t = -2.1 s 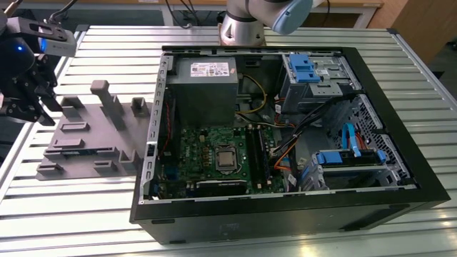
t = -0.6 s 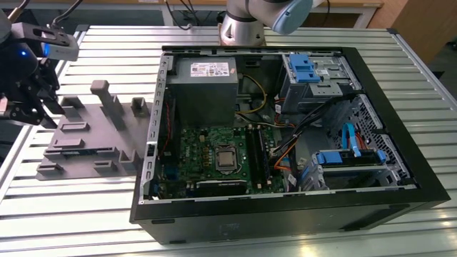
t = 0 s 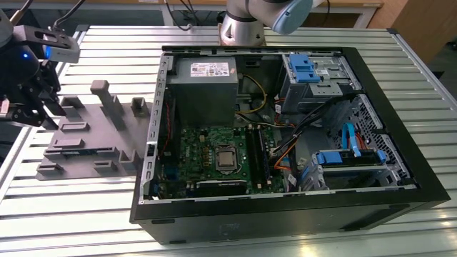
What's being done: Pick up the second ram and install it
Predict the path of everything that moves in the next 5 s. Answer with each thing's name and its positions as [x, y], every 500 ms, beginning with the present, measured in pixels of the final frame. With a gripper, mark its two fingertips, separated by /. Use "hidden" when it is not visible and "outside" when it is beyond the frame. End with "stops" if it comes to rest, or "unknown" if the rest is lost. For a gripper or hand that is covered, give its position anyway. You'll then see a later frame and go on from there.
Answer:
gripper: [59, 116]/[52, 129] [60, 117]/[53, 130] [60, 117]/[53, 130] [61, 118]/[54, 131] [61, 119]/[55, 132] [62, 120]/[56, 133] [63, 122]/[57, 135] [64, 124]/[58, 137] [64, 127]/[58, 140] [64, 130]/[58, 143] [65, 132]/[59, 146]

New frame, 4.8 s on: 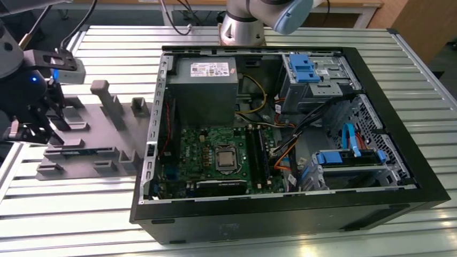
gripper: [64, 131]/[58, 145] [66, 134]/[60, 147] [68, 136]/[62, 149] [69, 138]/[63, 151] [70, 139]/[64, 152] [70, 139]/[65, 152] [71, 140]/[65, 153] [71, 141]/[66, 154] stops

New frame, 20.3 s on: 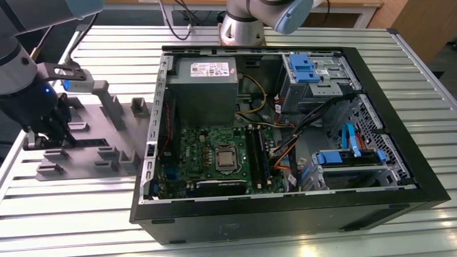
RAM stick: [69, 143] [69, 142] [68, 142] [68, 141] [67, 140] [66, 139] [65, 138] [65, 137] stops
gripper: [70, 145]/[69, 147] [69, 145]/[68, 146] [68, 144]/[68, 145] [68, 143]/[67, 145] [67, 142]/[66, 144] [66, 141]/[65, 143] [65, 140]/[65, 142] [64, 139]/[64, 141] stops

